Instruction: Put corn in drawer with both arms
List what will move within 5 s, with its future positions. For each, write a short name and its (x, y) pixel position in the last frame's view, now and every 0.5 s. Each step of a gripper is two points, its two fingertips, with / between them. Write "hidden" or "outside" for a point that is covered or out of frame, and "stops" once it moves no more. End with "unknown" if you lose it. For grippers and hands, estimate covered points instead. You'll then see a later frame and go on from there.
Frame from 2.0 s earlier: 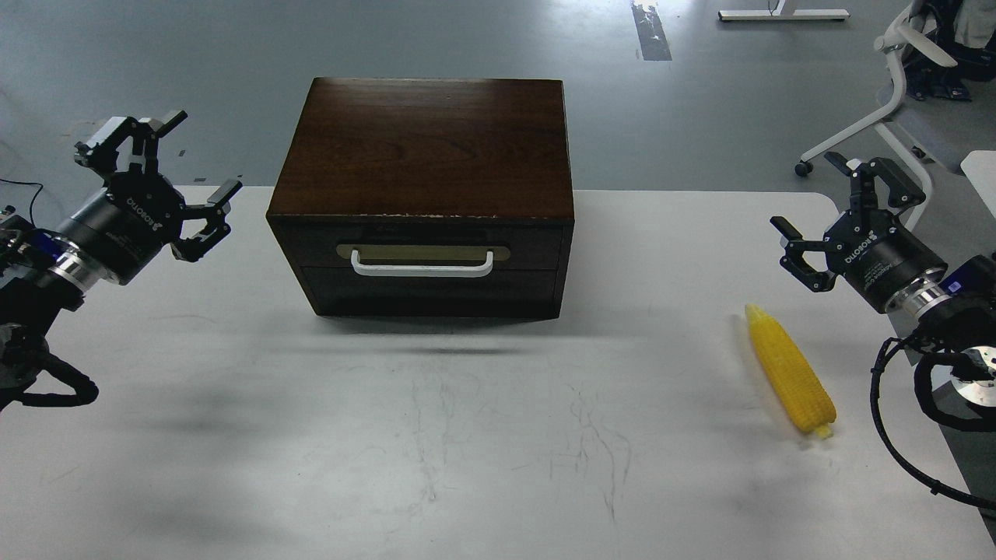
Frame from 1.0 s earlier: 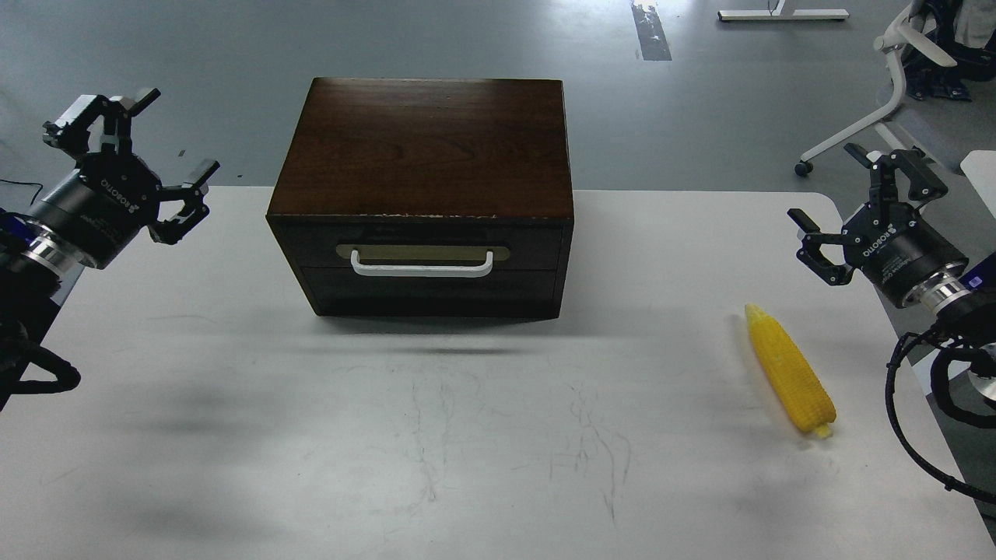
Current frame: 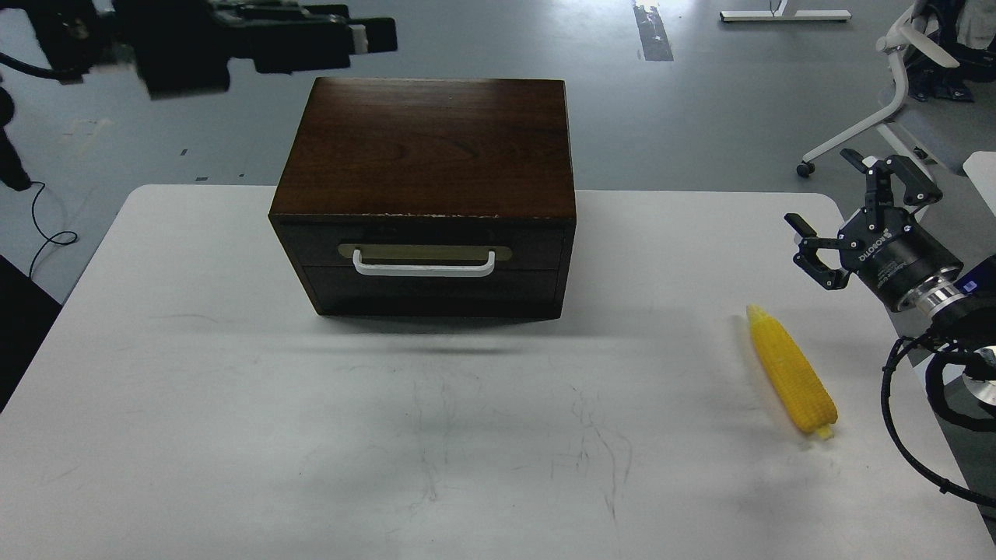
robot's left gripper: (397, 27)/(356, 15) (494, 239)/(473, 165) (474, 307)/(474, 231) (430, 310)/(429, 240) (423, 321)/(421, 252) (420, 325)/(418, 256) (422, 327)/(420, 258) (422, 325)/(420, 257) (423, 331)/(422, 263) (430, 347)/(432, 278) (435, 381)/(442, 309)

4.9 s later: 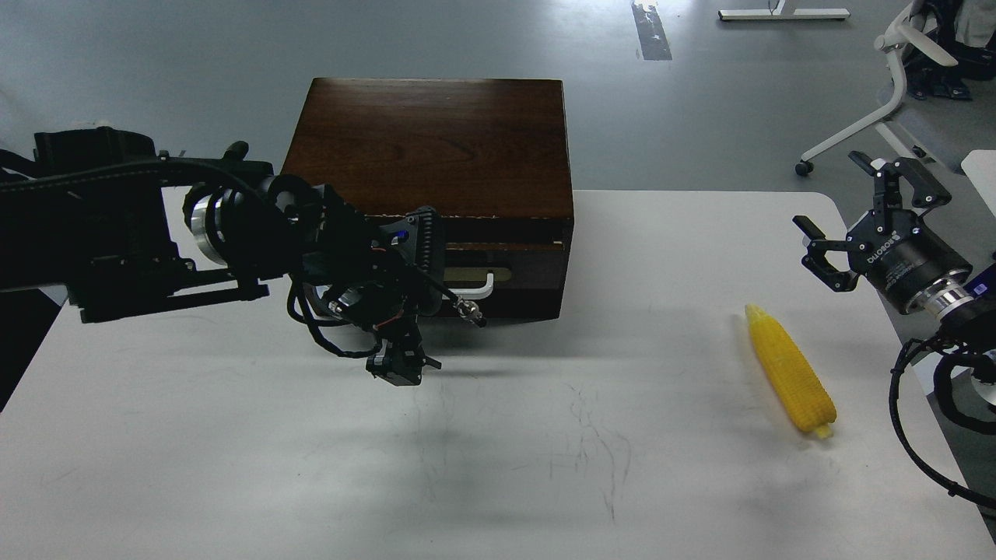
wooden drawer with white handle: (419, 266) (416, 289) (414, 305) stops
robot's left gripper: (437, 375)/(444, 304) (422, 417)/(434, 340) (420, 441)/(435, 361) (457, 379)/(463, 295) (454, 140)/(419, 120) (277, 20)/(302, 101) (189, 98)/(233, 170) (179, 118)/(233, 184) (169, 103)/(227, 170) stops
robot's right gripper: (855, 156)/(802, 215) (855, 156)/(802, 215) (856, 156)/(802, 215) (856, 156)/(802, 215) (856, 156)/(802, 215) (853, 160)/(800, 218) (852, 165)/(800, 223) (844, 171)/(798, 231) (803, 226)/(824, 263) (802, 336)/(849, 336) (779, 369)/(825, 362)

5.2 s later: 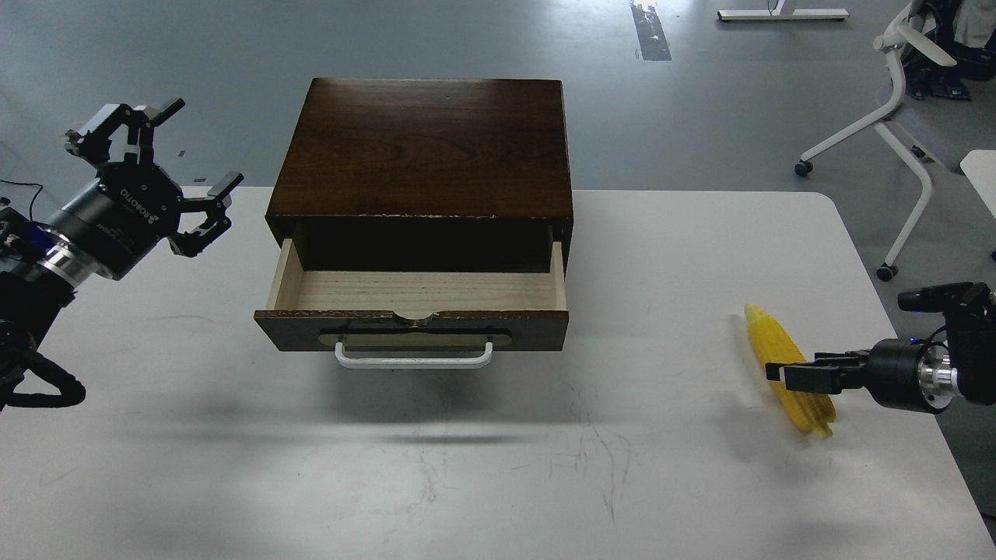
yellow corn cob: (791, 372) (783, 362) (734, 279) (622, 164) (545, 207) (467, 249) (456, 270) (464, 278) (472, 283) stops
robot's left gripper: (169, 97)/(228, 164) (164, 94)/(224, 162) (160, 89)/(222, 157) (155, 84)/(218, 153) (153, 86)/(216, 155) (148, 82)/(212, 151) (146, 78)/(210, 148) (144, 76)/(209, 145) (142, 73)/(208, 143) (136, 66)/(204, 136) (133, 64)/(202, 135)
robot's right gripper: (775, 372)/(818, 365) (779, 379)/(784, 378) (757, 275)/(763, 273) (578, 158)/(583, 152) (451, 237)/(456, 229) (463, 266)/(469, 255) (468, 287)/(475, 272) (468, 301)/(486, 264) (468, 305)/(490, 259) (443, 261)/(475, 209) outside/(523, 33)

